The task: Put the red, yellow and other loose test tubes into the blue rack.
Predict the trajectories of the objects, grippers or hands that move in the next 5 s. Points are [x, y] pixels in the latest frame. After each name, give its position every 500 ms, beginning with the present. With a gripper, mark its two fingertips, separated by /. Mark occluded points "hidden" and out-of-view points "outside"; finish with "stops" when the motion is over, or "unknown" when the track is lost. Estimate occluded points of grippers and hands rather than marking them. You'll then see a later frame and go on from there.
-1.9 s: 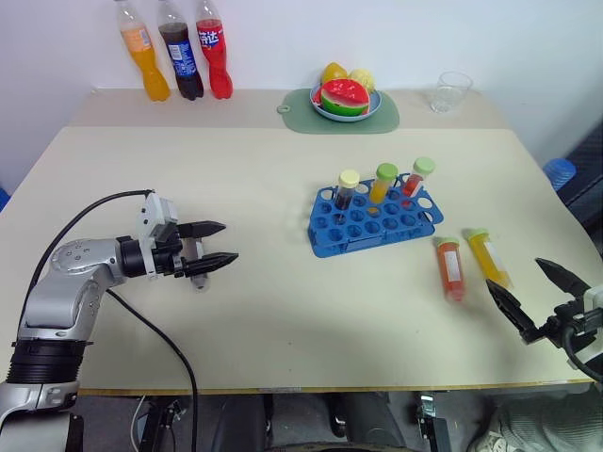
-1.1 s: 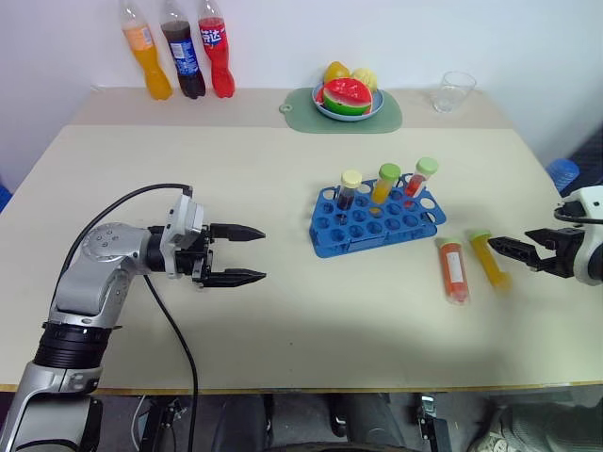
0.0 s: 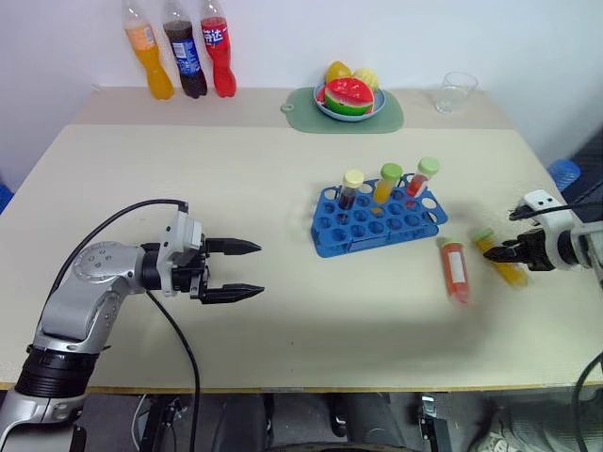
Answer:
red test tube with green cap: [452, 269] [452, 269] [452, 269] [452, 269] [452, 269] [452, 269] [452, 269] [455, 266] [429, 214] [432, 196] [432, 188]
yellow test tube with green cap: [500, 258] [505, 239] [511, 235] [506, 244] [487, 258] [484, 259] [484, 259] [481, 258] [481, 258] hidden hidden
left gripper: [262, 248]/[265, 288] [264, 243]/[267, 283] [267, 238]/[272, 277] [271, 235]/[276, 273] [268, 242]/[275, 280] [270, 240]/[277, 279] [271, 238]/[279, 276] [269, 245]/[277, 283] [273, 237]/[281, 275] [275, 227]/[284, 263] [275, 220]/[286, 255]
right gripper: [483, 255]/[501, 244] [487, 235]/[508, 226] [492, 228]/[515, 222] [488, 236]/[509, 231] [469, 249]/[497, 244] [454, 245]/[485, 240] [433, 257]/[461, 254] [436, 262]/[456, 253] [412, 204]/[436, 194] [419, 186]/[443, 181] [421, 178]/[447, 175]

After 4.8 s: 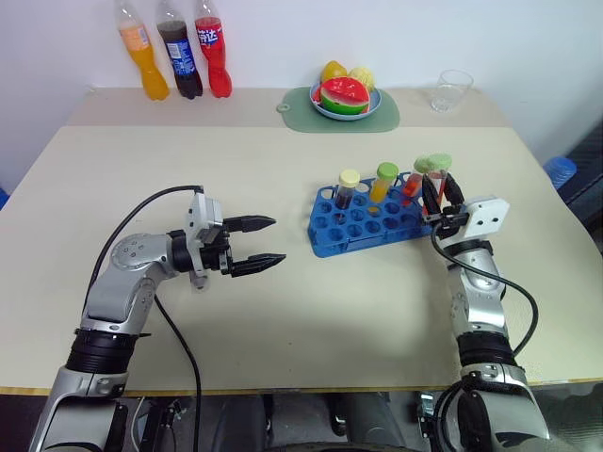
red test tube with green cap: [434, 186] [434, 197] [436, 205] stops
yellow test tube with green cap: hidden hidden hidden hidden [492, 259] [474, 257] [424, 218] [405, 195] [398, 199] [398, 209] [398, 213]
left gripper: [276, 220]/[286, 255] [275, 220]/[286, 255] [278, 220]/[288, 255] [278, 226]/[288, 262] [277, 233]/[288, 268] [276, 232]/[286, 267] [279, 228]/[289, 263] [276, 229]/[286, 263] [274, 229]/[284, 265] [272, 224]/[284, 258] [249, 218]/[258, 239]
right gripper: [424, 174]/[448, 173] [420, 188]/[456, 181] [430, 202]/[477, 191] [448, 224]/[484, 213] [467, 246]/[491, 236] [456, 253]/[478, 242] [409, 211]/[433, 203] [392, 186]/[416, 181] [386, 191]/[409, 187] [381, 202]/[413, 189] [390, 226]/[420, 199]

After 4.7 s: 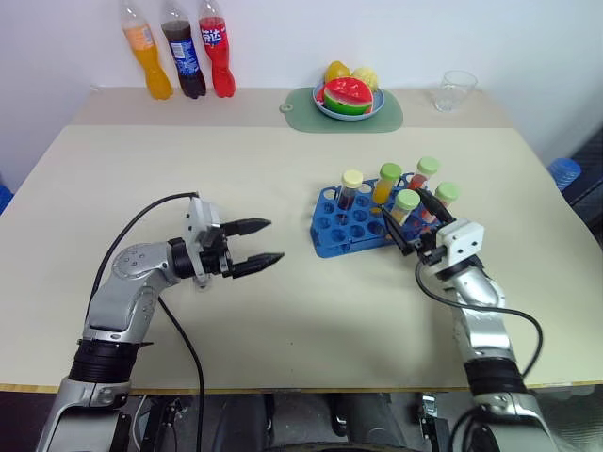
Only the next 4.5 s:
dark test tube with cream cap: [196, 259] [196, 259] [200, 258] [208, 254] [224, 241] [293, 198] [350, 190] [370, 205] [368, 213] [366, 220]
left gripper: [271, 221]/[285, 254] [234, 215]/[240, 228] [209, 228]/[214, 234] [215, 233]/[220, 240] [226, 220]/[231, 228] [298, 180]/[305, 191] [357, 174]/[364, 186] [377, 186]/[385, 202] [372, 182]/[383, 206] [367, 179]/[382, 209]
right gripper: [381, 206]/[417, 187] [395, 239]/[421, 207] [387, 267]/[399, 225] [379, 269]/[386, 227] [379, 268]/[388, 227] [394, 268]/[415, 234] [413, 271]/[446, 246] [422, 272]/[460, 253] [422, 269]/[460, 249] [422, 266]/[460, 245]

